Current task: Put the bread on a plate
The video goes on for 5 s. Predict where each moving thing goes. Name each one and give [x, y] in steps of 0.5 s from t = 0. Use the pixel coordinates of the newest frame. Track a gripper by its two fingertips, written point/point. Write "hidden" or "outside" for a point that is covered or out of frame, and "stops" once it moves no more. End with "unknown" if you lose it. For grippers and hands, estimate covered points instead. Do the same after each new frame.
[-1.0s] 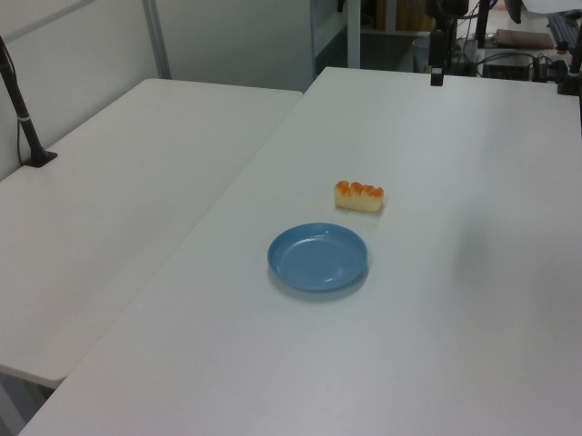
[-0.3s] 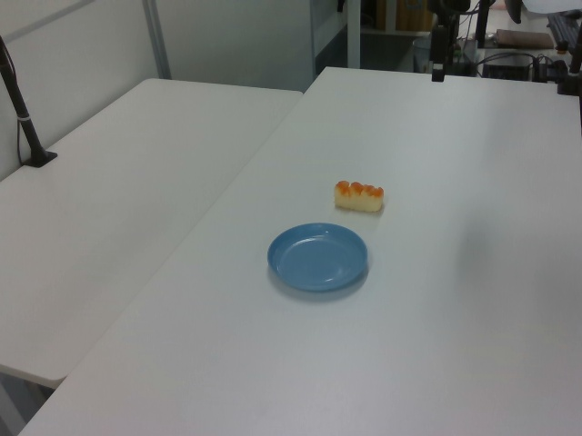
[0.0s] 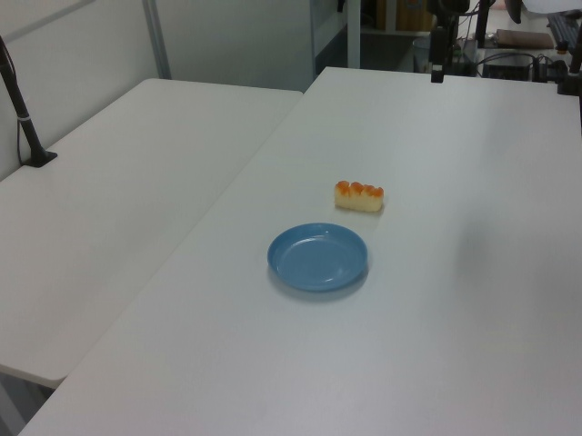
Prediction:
toasted bread roll: [359, 196] [359, 196] [359, 196] [359, 196] [359, 196] [359, 196] [358, 195] [348, 193] [334, 201] [331, 229] [324, 250]
gripper: [446, 65]/[437, 82] [428, 76]/[419, 93] [405, 92]/[395, 109] [370, 151]/[357, 171] [372, 164]/[362, 186] [368, 177]/[359, 199] [361, 188]/[356, 201] [351, 187]/[345, 196] [337, 195]/[329, 205] [334, 222]/[326, 236] [325, 229]/[312, 255]

